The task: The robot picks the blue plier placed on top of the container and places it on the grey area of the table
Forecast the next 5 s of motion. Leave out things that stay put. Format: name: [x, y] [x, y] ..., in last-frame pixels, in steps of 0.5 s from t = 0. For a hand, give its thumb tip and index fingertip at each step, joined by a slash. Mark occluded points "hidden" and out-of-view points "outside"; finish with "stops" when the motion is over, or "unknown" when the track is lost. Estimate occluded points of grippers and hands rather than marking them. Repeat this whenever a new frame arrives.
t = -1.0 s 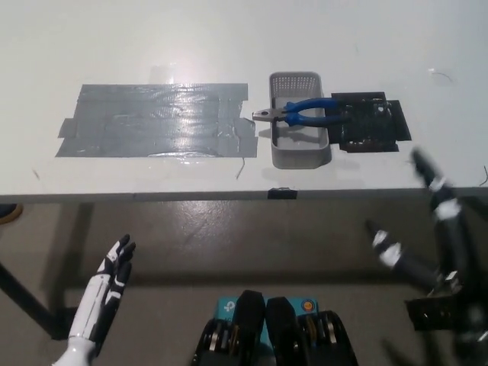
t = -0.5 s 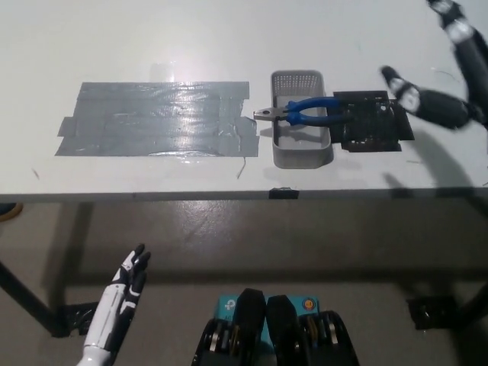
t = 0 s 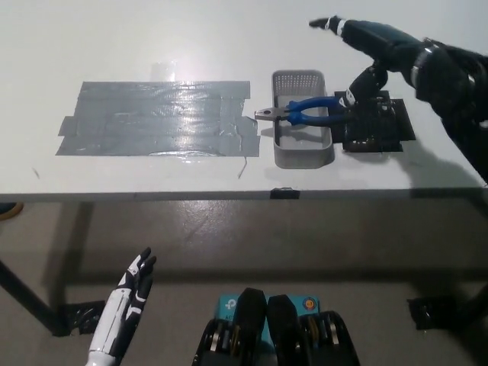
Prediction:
blue-handled pliers: [304, 112] [304, 112] [304, 112] [304, 112] [304, 112] [304, 112] [304, 112] [304, 112] [304, 111] [305, 101] [304, 72]
left robot hand: [149, 278]/[149, 249] [149, 278]/[149, 247] [152, 276]/[149, 242] [152, 275]/[150, 241] [154, 276]/[152, 241] [156, 273]/[154, 238] [156, 269]/[155, 234] [156, 265]/[154, 229] [155, 263]/[153, 227] [157, 260]/[155, 224] [158, 257]/[157, 220]
right robot hand: [341, 103]/[310, 24] [318, 111]/[287, 41] [302, 116]/[274, 56] [313, 132]/[293, 71] [317, 137]/[299, 78] [311, 141]/[292, 81] [310, 146]/[291, 87] [313, 145]/[295, 89] [310, 142]/[294, 93] [307, 127]/[302, 89] [304, 95]/[298, 57]

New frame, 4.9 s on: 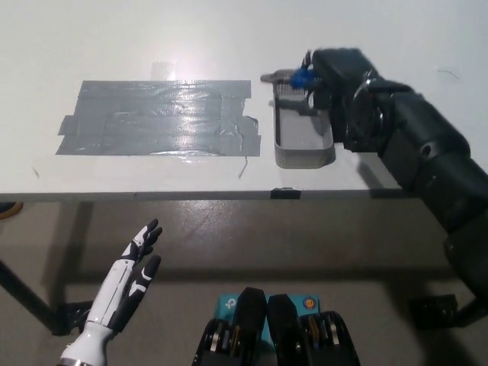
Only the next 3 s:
blue-handled pliers: [312, 80] [274, 38] [205, 45] [166, 124] [186, 139] stops
left robot hand: [158, 257]/[156, 220] [159, 255]/[157, 219] [163, 257]/[162, 220] [167, 252]/[165, 214] [168, 249]/[166, 210] [169, 250]/[167, 211] [169, 252]/[167, 216]
right robot hand: [311, 104]/[305, 66] [278, 62]/[272, 22] [214, 72]/[204, 27] [176, 129]/[160, 75] [175, 127]/[169, 50] [147, 0]/[149, 0] [230, 128]/[255, 27]

